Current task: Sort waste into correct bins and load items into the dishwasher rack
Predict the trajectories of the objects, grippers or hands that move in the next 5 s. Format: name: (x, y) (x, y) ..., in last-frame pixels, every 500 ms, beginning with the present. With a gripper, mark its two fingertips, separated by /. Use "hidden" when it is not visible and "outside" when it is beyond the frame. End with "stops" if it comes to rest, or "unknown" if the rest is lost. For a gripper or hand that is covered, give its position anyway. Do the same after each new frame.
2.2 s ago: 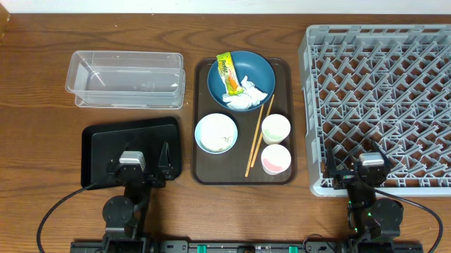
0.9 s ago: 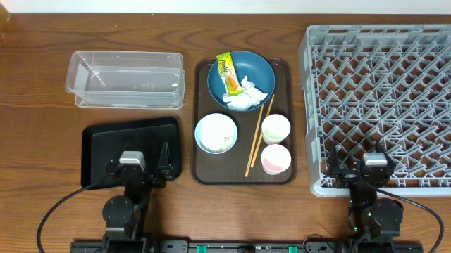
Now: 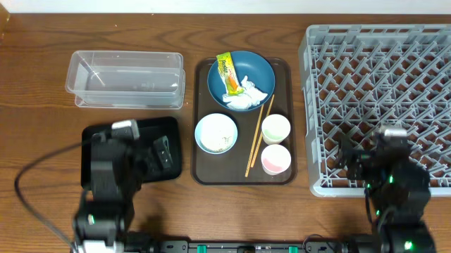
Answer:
yellow snack wrapper: (229, 73) (229, 73) (229, 73) (229, 73) (229, 73) (218, 63) (204, 51) (140, 65) (151, 82) stops
robot's left gripper: (132, 147)/(166, 139) (147, 153)/(179, 143) (175, 80)/(208, 75) (213, 72)/(243, 71) (219, 79)/(245, 76) (231, 80)/(233, 80) (197, 56)/(197, 55) (136, 72)/(141, 65) (164, 62)/(180, 50) (229, 82)/(251, 88) (237, 99)/(241, 100)
robot's right gripper: (340, 134)/(382, 135) (334, 132)/(373, 132) stops

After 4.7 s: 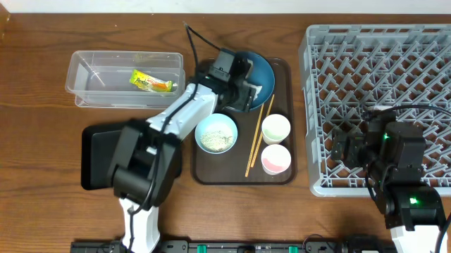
crumpled white napkin: (240, 93) (241, 92) (180, 79) (145, 85) (144, 82) stops
light blue bowl: (216, 134) (216, 134) (216, 134) (216, 134) (216, 134) (216, 134) (215, 133) (189, 127) (161, 137) (151, 138) (149, 136)
pile of rice: (216, 138) (216, 138) (216, 138) (216, 138) (216, 138) (216, 138) (215, 137) (188, 131) (157, 141) (146, 154) (145, 159)
robot's left gripper: (230, 93)/(251, 100) (236, 96)/(237, 96) (163, 62)/(164, 62) (134, 73)/(150, 65) (189, 96)/(206, 92) (231, 131)/(247, 133) (235, 139)/(235, 139) (210, 126)/(211, 126) (174, 128)/(175, 128) (155, 129)/(155, 129) (147, 126)/(147, 125)

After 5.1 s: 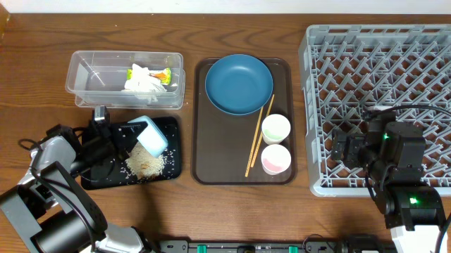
light blue bowl: (149, 136) (148, 133) (147, 131) (193, 131) (233, 138) (241, 144) (234, 147) (229, 149) stops
pale pink cup: (276, 160) (276, 160) (276, 160) (276, 160) (276, 160) (276, 160) (276, 160) (276, 160) (276, 160) (271, 165) (257, 144)
robot's left gripper: (147, 125)/(146, 125) (145, 123)/(145, 123) (144, 121)/(144, 121) (199, 122)/(200, 122) (230, 142)/(231, 142) (233, 136)/(234, 136) (232, 146)/(234, 146) (214, 139)/(223, 141) (242, 135)/(257, 140) (260, 161)/(266, 163) (252, 151)/(253, 151)

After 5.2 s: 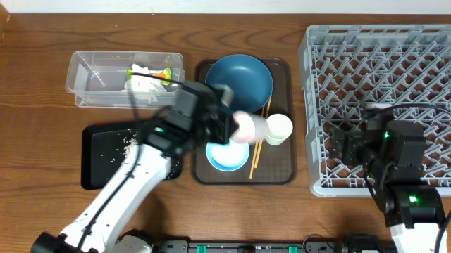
pale pink cup: (248, 128) (262, 114) (273, 115) (277, 119) (299, 112) (338, 102) (394, 101) hidden (450, 145) (447, 149) (447, 150)
robot's left gripper: (237, 125)/(237, 125) (253, 100)/(254, 100) (269, 118)/(269, 118) (271, 121)/(271, 121) (268, 121)/(271, 118) (215, 113)/(223, 111) (177, 110)/(189, 108) (172, 111)/(186, 108) (171, 111)/(187, 108) (172, 111)/(191, 107) (226, 102)/(244, 105)
robot's right gripper: (329, 129)/(368, 129) (283, 139)/(300, 119) (276, 132)/(286, 105) (274, 133)/(278, 112) (275, 131)/(281, 116) (311, 111)/(326, 105) (399, 107)/(424, 113) outside outside outside (429, 81)/outside

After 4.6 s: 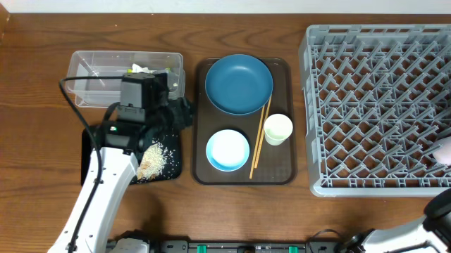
pale green cup: (278, 129) (278, 129) (272, 131) (266, 116) (259, 104) (256, 101) (281, 100) (321, 96) (362, 92) (413, 124) (424, 143)
robot's left gripper: (177, 108)/(195, 106) (237, 106)/(255, 110) (256, 129)/(268, 133) (257, 120)/(258, 120) (243, 89)/(244, 89) (249, 100)/(249, 100) (249, 102)/(249, 102) (240, 108)/(246, 106) (195, 115)/(208, 113) (185, 116)/(199, 114) (184, 116)/(198, 114)
robot's right gripper: outside (415, 78)/(449, 100) (403, 79)/(438, 98) (395, 86)/(430, 102) (313, 109)/(332, 101) (267, 123)/(270, 99) (263, 117)/(262, 100) (263, 113)/(268, 102) (352, 95)/(373, 94) (415, 127)/(439, 136) (422, 141)/(444, 152)

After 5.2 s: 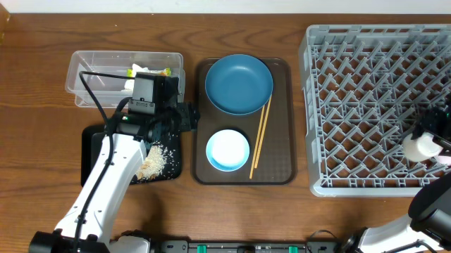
pale green cup: (421, 146) (411, 147) hidden (411, 147) stops
robot's left gripper: (184, 116)/(198, 114) (172, 129)/(192, 125) (168, 131)/(188, 127) stops
robot's right gripper: (414, 137)/(442, 153) (398, 106)/(427, 125) (292, 58)/(322, 55) (263, 80)/(287, 80) (272, 84)/(272, 84) (374, 12)/(374, 12) outside outside outside outside outside

